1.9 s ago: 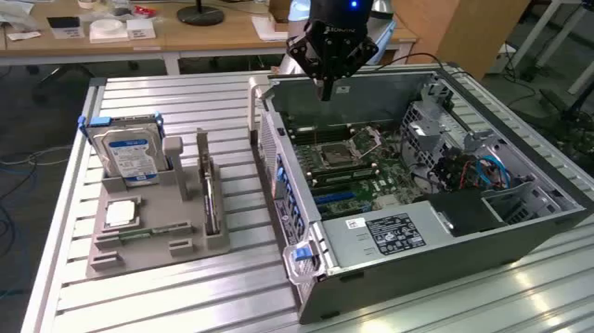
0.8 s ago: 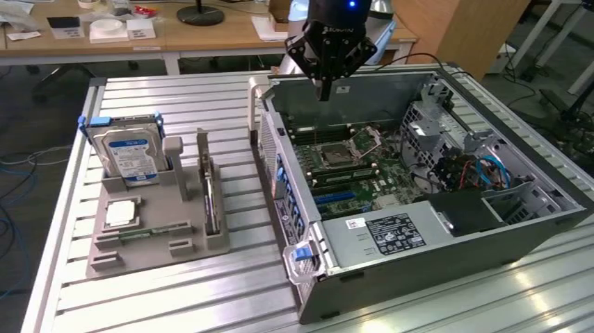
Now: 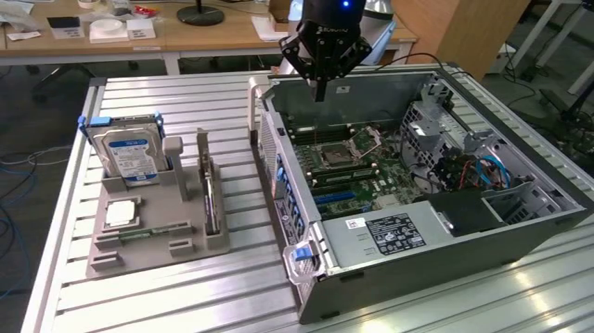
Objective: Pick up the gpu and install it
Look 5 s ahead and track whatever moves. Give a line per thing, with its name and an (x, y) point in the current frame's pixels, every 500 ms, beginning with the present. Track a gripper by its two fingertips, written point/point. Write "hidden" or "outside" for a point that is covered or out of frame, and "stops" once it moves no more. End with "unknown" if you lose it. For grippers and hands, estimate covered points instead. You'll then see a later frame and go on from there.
gripper: (316, 100)/(316, 100) (313, 100)/(313, 100) (310, 100)/(310, 100) (307, 101)/(307, 101) (304, 101)/(303, 101) (301, 101)/(300, 101) (298, 102)/(297, 102) (295, 102)/(294, 102) (292, 102)/(291, 102) (289, 102)/(288, 102) (285, 103)/(285, 103)

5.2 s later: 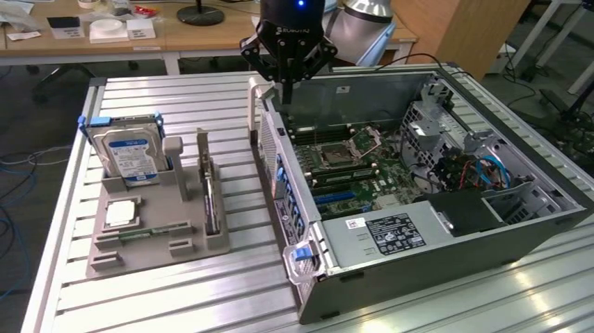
gripper: (284, 103)/(284, 103) (280, 103)/(280, 103) (277, 103)/(277, 103) (274, 104)/(273, 104) (271, 104)/(270, 104) (268, 104)/(268, 104) (265, 105)/(264, 105) (260, 105)/(260, 105) (255, 105)/(254, 105) (248, 106)/(248, 106) (241, 107)/(241, 107)

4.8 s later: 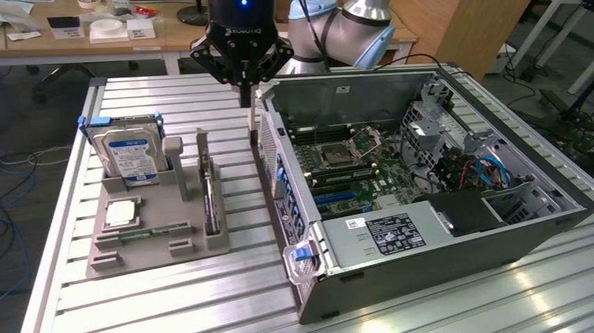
gripper: (244, 106)/(244, 106) (236, 107)/(235, 107) (228, 108)/(227, 108) (219, 109)/(219, 109) (210, 109)/(209, 109) (200, 110)/(199, 110) (187, 111)/(187, 111) (185, 112)/(184, 112) (185, 112)/(184, 112) (185, 112)/(184, 112) (190, 111)/(179, 112)

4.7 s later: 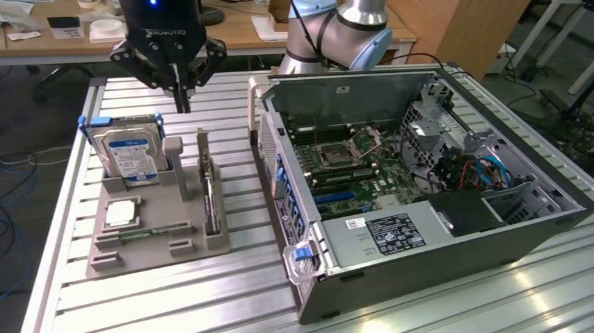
gripper: (185, 112)/(183, 112) (194, 111)/(174, 112) (201, 110)/(167, 111) (204, 110)/(163, 112) (204, 114)/(163, 117) (205, 119)/(164, 123) (206, 124)/(165, 127) (206, 128)/(166, 132) (207, 133)/(168, 137) (207, 137)/(169, 141) (208, 143)/(170, 147)

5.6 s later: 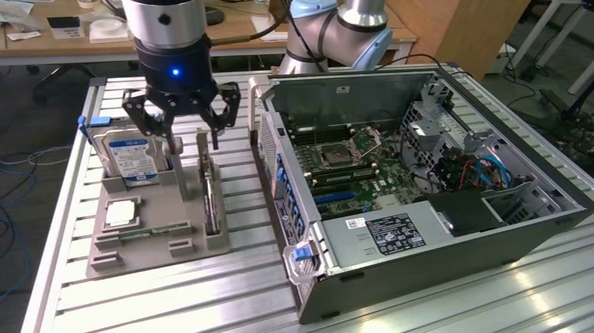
gripper: (214, 148)/(176, 152) (219, 152)/(181, 156) (220, 156)/(183, 159) (219, 160)/(182, 164) (219, 166)/(182, 170) (221, 174)/(184, 178) (224, 177)/(188, 181) (226, 180)/(190, 185) stops

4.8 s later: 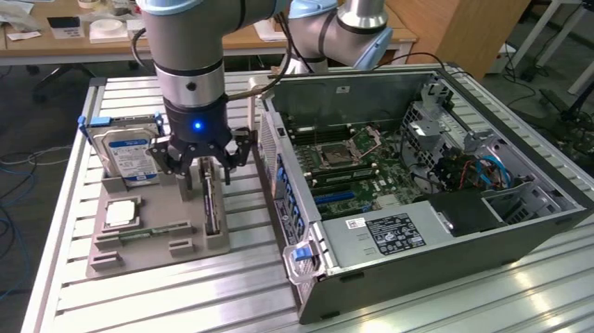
gripper: (225, 183)/(191, 187) (224, 186)/(190, 190) (224, 190)/(190, 194) (224, 193)/(191, 197) (224, 196)/(192, 200) (224, 198)/(192, 202) (224, 198)/(192, 202) (221, 201)/(197, 204) (220, 201)/(197, 204) (216, 202)/(202, 204) (215, 202)/(202, 204)

